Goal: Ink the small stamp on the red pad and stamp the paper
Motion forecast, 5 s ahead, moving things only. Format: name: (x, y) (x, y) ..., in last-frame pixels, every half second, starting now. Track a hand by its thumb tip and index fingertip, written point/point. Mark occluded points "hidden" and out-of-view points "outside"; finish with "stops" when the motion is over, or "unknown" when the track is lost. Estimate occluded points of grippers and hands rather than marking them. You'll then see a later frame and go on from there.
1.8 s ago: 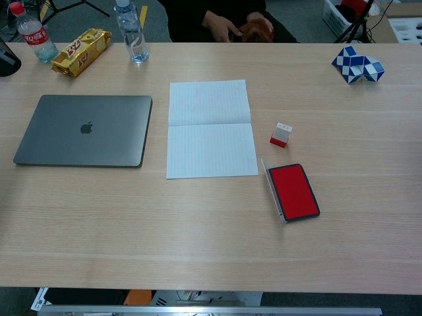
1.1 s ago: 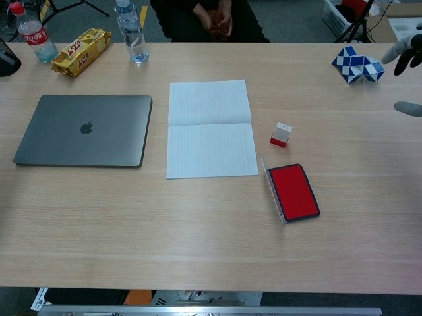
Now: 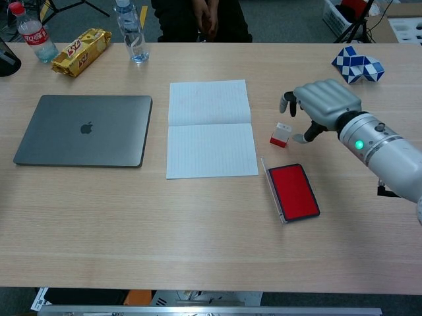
small white and red stamp: (281, 135) (281, 135) (280, 137) (279, 139) (279, 140) (279, 140) (279, 140) (279, 138) (292, 136) (305, 159) (299, 175)
grey five-fingered robot hand: (294, 138)/(282, 111) (289, 140)/(278, 119) (288, 146)/(277, 125) (287, 147)/(278, 128) (283, 142)/(277, 128) (282, 140)/(277, 129) (282, 140)/(278, 129) (282, 137)/(278, 128) (295, 135)/(291, 126) (310, 159)/(303, 149) (303, 173)/(296, 165)
human hand on the left: (210, 18)/(205, 32) (211, 14)/(206, 28) outside (145, 11)/(139, 16) (186, 10)/(184, 16) (215, 6)/(215, 13) stops
human hand on the right: (211, 28)/(212, 37) (212, 25)/(214, 35) (210, 26)/(212, 34) (207, 27)/(209, 34) (204, 28)/(205, 35) (202, 30)/(203, 36) stops

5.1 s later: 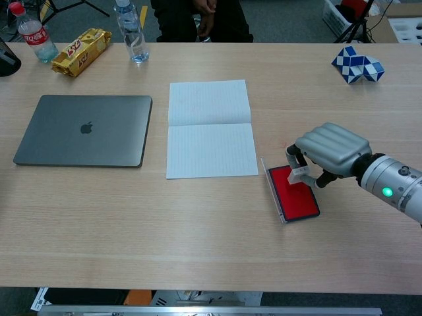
small white and red stamp: (298, 178) (297, 180) (298, 182) (298, 172) (276, 143) (250, 141) (240, 150) (238, 153) (237, 154) (237, 154) (238, 138)
grey five-fingered robot hand: (301, 176)/(295, 168) (301, 179)/(294, 171) (302, 182)/(295, 173) (302, 171)/(296, 162) (281, 142)/(275, 132) (254, 140)/(248, 131) (243, 148)/(236, 139) (240, 153)/(234, 144) (240, 154)/(233, 145) (240, 153)/(233, 144) (242, 137)/(235, 127)

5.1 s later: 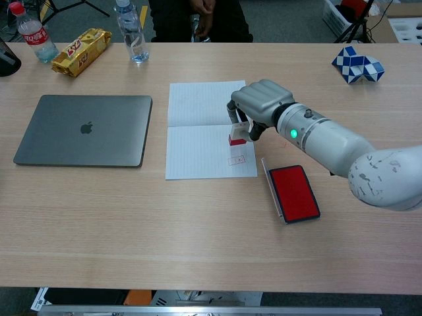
small white and red stamp: (239, 134) (236, 139) (235, 144) (235, 145) (235, 145) (236, 145) (237, 125) (236, 130) (233, 136) stops
grey five-fingered robot hand: (242, 133)/(235, 123) (239, 138)/(232, 129) (238, 144)/(232, 134) (239, 145)/(232, 136) (239, 145)/(232, 136) (240, 145)/(233, 136) (241, 125)/(234, 115) (239, 130)/(232, 120) (236, 135)/(230, 126) (237, 137)/(231, 128) (234, 138)/(228, 129)

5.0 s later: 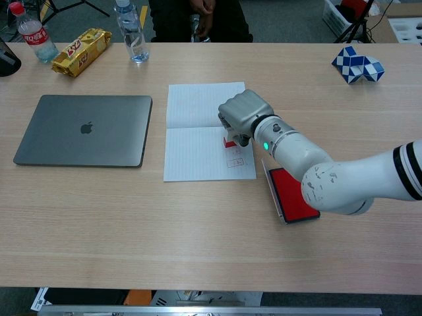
small white and red stamp: (231, 138) (233, 138) (234, 138) (234, 138) (238, 119) (276, 130) (288, 141) stops
grey five-fingered robot hand: (234, 138)/(228, 129) (237, 138)/(230, 129) (237, 138)/(231, 129) (238, 138)/(231, 128) (242, 120)/(235, 109) (280, 131)/(273, 120) (292, 142)/(285, 131) stops
human hand on the left: (210, 7)/(210, 13) (210, 7)/(210, 13) (210, 7)/(210, 13) (210, 7)/(210, 13) (212, 8)/(210, 13) (212, 8)/(210, 13) (211, 9)/(209, 15) (210, 11)/(207, 18) (218, 13)/(216, 21) (221, 13)/(220, 22) (226, 15)/(226, 23)
human hand on the right: (197, 31)/(199, 36) (197, 31)/(199, 36) (197, 31)/(199, 36) (198, 30)/(200, 36) outside outside outside (206, 21)/(209, 28) (217, 27)/(221, 32) (223, 29)/(226, 35) (230, 31)/(232, 37)

